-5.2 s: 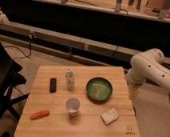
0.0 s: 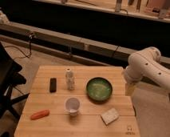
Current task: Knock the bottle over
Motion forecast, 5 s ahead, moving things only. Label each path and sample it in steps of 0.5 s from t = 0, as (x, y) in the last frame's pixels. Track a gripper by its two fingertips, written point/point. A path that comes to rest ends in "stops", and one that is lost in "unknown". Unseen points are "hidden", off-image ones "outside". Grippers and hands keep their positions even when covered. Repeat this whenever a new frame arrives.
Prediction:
robot's right gripper: (128, 95)/(123, 76) (127, 94)/(123, 75) (126, 94)/(122, 75) (126, 93)/(122, 75) (125, 92)/(121, 75) (113, 78)/(112, 74) (100, 72)/(100, 71) (93, 72)/(93, 71) (93, 71)/(92, 70) (92, 70)/(92, 69) (91, 70)/(91, 69)

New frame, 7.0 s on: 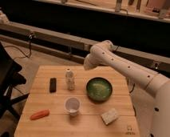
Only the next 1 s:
robot's right gripper: (86, 69)/(86, 68) (79, 72)/(79, 71) (74, 74)/(74, 73)

